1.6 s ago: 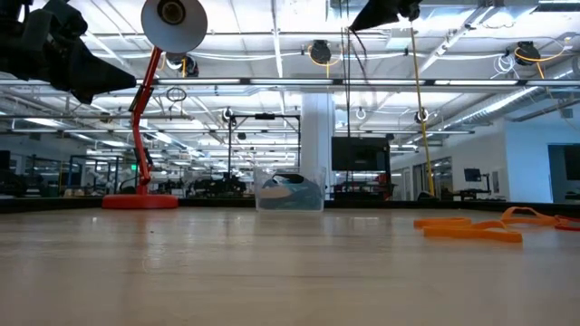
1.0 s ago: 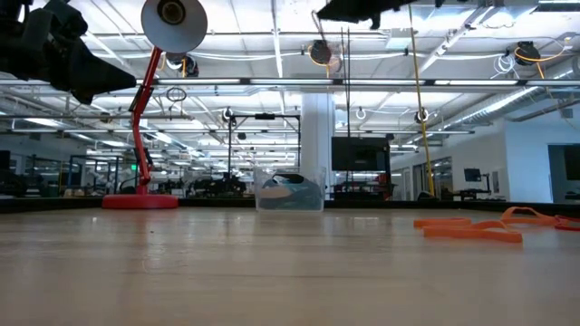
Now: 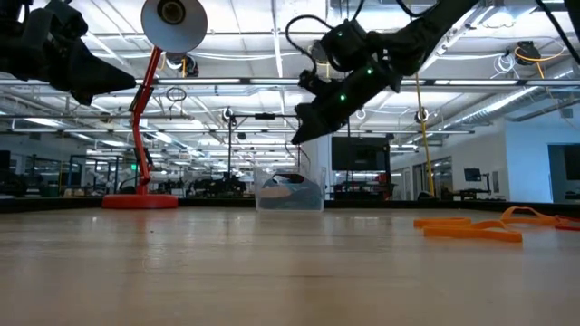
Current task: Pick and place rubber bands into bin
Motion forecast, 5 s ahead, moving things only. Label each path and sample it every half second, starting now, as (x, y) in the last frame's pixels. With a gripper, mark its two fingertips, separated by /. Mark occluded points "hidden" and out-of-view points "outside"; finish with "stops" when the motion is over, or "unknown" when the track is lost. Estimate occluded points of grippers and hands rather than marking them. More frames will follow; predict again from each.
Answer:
thin dark red rubber band: (297, 167) (299, 178) (301, 189) (302, 196) stops
orange rubber band: (442, 223) (442, 223) (442, 223) (442, 223) (442, 223) (442, 223) (442, 223) (442, 223) (422, 203) (337, 104) (334, 26)
robot's right gripper: (295, 140)/(295, 140) (298, 156)/(298, 156) (296, 155)/(299, 154) (293, 98)/(297, 98) (326, 39)/(328, 43) (398, 109)/(394, 110) (430, 199)/(424, 199) (454, 228)/(450, 227) (432, 218)/(432, 218) (336, 92)/(336, 92) (337, 10)/(337, 10)

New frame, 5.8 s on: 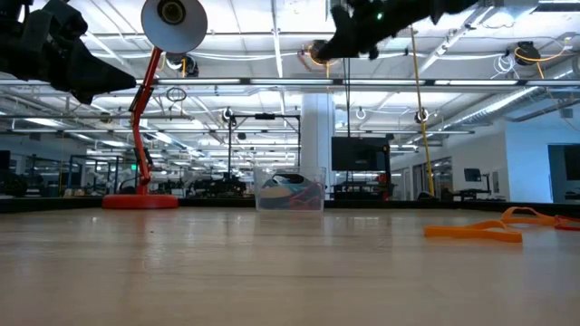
orange rubber band: (312, 58) (302, 150) (294, 177) (297, 202) stops
robot's right gripper: (320, 56)/(320, 56) (302, 143)/(302, 143) (303, 175)/(303, 175) (299, 171)/(300, 171) (295, 147)/(300, 148) (316, 21)/(319, 28) (416, 68)/(415, 76) (475, 129)/(467, 132) (526, 199)/(515, 199) (529, 221)/(520, 219) (523, 220)/(522, 220)

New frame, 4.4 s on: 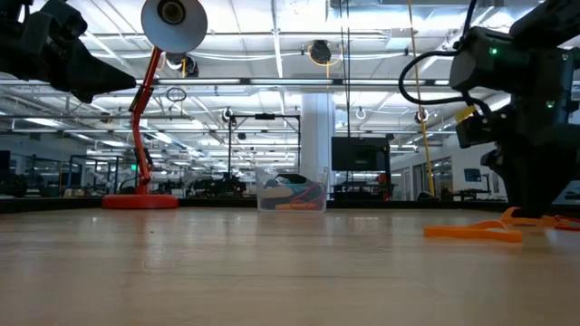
twisted orange rubber band: (535, 218) (535, 218) (517, 213) (389, 62) (373, 24) (351, 28) (321, 94) (298, 155) (296, 175) (299, 191) (300, 196)
robot's right gripper: (529, 220)/(519, 219) (523, 220)/(523, 220) (497, 205)/(497, 205) (381, 70)/(381, 70) (372, 10)/(372, 10) outside (306, 75)/(306, 75) (299, 149)/(299, 149) (301, 170)/(301, 170) (300, 169)/(302, 169) (289, 148)/(294, 149)

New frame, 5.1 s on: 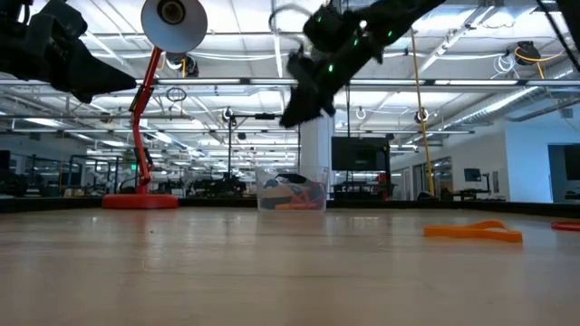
robot's right gripper: (283, 125)/(287, 127) outside/(308, 4) (376, 7)/(369, 23) (447, 140)/(439, 147) (454, 151)/(450, 157) (465, 155)/(456, 161) (454, 154)/(445, 154) (465, 175)/(453, 177) (459, 169)/(442, 176) (460, 199)/(444, 201) (478, 245)/(461, 240)

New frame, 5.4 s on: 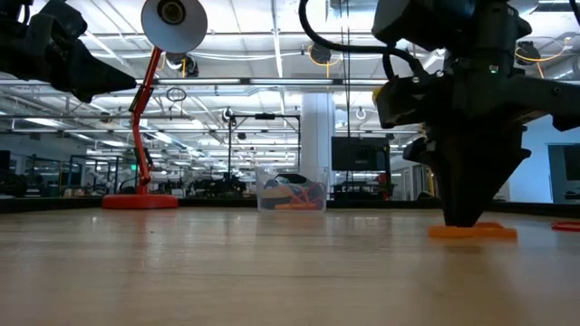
orange rubber band: (473, 232) (476, 233) (371, 156) hidden hidden hidden (296, 151) (295, 163) (292, 183) stops
robot's right gripper: (488, 248)/(483, 247) (495, 250)/(495, 250) (386, 137)/(386, 137) (375, 1)/(375, 1) outside outside (306, 107)/(306, 107) (303, 163)/(303, 163) (302, 164)/(303, 164) (307, 140)/(309, 141) (372, 43)/(369, 51)

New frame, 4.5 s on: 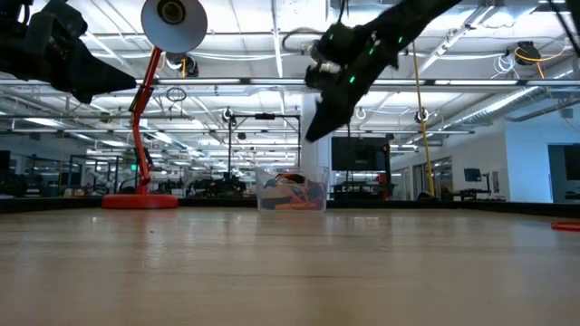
robot's right gripper: (307, 140)/(309, 141) (372, 43)/(369, 51) (407, 2)/(402, 14) (536, 125)/(524, 130) (578, 180)/(562, 180) outside/(575, 206) (564, 208)/(546, 207) (558, 208)/(539, 207) (562, 218)/(542, 216) outside/(564, 237) outside

